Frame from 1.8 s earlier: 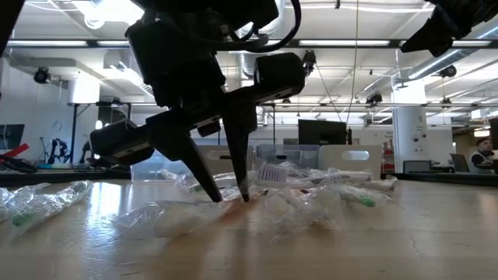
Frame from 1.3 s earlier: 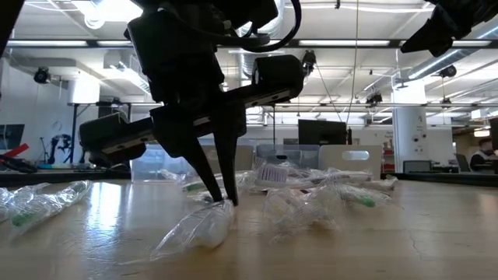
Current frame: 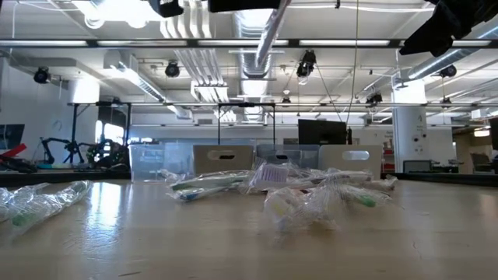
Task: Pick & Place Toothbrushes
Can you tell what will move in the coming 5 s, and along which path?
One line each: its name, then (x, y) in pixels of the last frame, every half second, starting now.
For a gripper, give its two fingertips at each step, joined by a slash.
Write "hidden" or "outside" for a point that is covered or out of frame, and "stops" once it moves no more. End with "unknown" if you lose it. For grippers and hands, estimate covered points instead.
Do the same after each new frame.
wrapped orange and white toothbrush: (270, 33) (281, 17) (288, 8) hidden hidden (209, 28) (197, 45) (186, 75) (179, 106) (173, 137) (167, 155)
robot's left gripper: outside outside outside outside outside (230, 8)/(231, 8) (191, 33)/(193, 33) (181, 77)/(183, 77) (173, 114)/(174, 114) (168, 139)/(169, 139) (170, 158)/(171, 157)

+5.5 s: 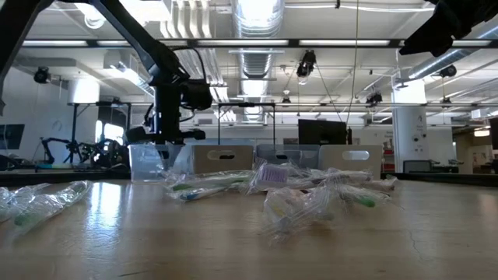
robot's left gripper: (166, 168)/(167, 167) (165, 169)/(168, 169) (166, 168)/(174, 167) (186, 129)/(195, 126) (229, 42)/(234, 35) outside outside (125, 13)/(124, 13) (105, 18)/(105, 17) (89, 32)/(89, 32) (90, 32)/(88, 31)

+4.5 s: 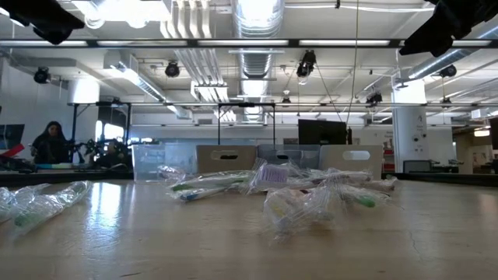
robot's right gripper: (404, 47)/(400, 54) (404, 48)/(400, 53) (403, 49)/(401, 53) outside outside outside outside outside outside outside (341, 55)/(365, 61)

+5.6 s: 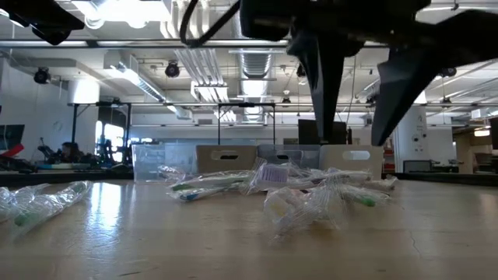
wrapped green toothbrush with purple bristles: (317, 186) (324, 187) (331, 187) (350, 148) (346, 98) (335, 71) (337, 62) (344, 55) (340, 67) (339, 79) (342, 97)
wrapped green and white toothbrush: (50, 205) (50, 205) (50, 205) (50, 205) (36, 211) (39, 209) stops
robot's right gripper: (329, 138)/(374, 144) (338, 194)/(377, 198) (358, 206)/(380, 208) (371, 165)/(377, 165) (378, 87)/(383, 87) (366, 77)/(370, 77) (365, 51)/(369, 52) (371, 52)/(374, 53) (365, 64)/(367, 64) (361, 77)/(362, 77) (355, 98)/(357, 98)

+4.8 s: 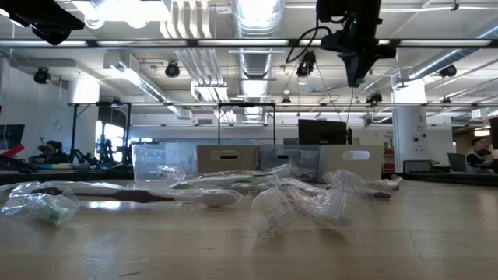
wrapped green toothbrush with purple bristles: (341, 88) (343, 111) (344, 134) (346, 157) hidden hidden hidden hidden hidden hidden hidden
robot's right gripper: (352, 87)/(354, 87) (359, 118)/(360, 118) (361, 137)/(363, 137) (354, 153)/(355, 152) (356, 163)/(357, 162) (356, 174)/(359, 174) (352, 172)/(359, 170) (346, 135)/(354, 135) (351, 84)/(355, 86) (364, 42)/(365, 43) (386, 35)/(386, 35)

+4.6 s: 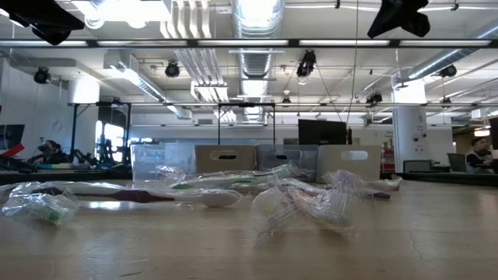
robot's left gripper: (90, 33)/(88, 31) (90, 33)/(88, 31) (90, 33)/(88, 31) (90, 33)/(88, 31) (90, 33)/(88, 31) (92, 31)/(91, 29) (93, 31)/(92, 29) (95, 30)/(93, 28) outside outside (231, 34)/(239, 24)
robot's right gripper: (369, 38)/(369, 38) (393, 42)/(393, 42) (404, 51)/(404, 51) (428, 37)/(428, 37) (436, 33)/(436, 33) stops

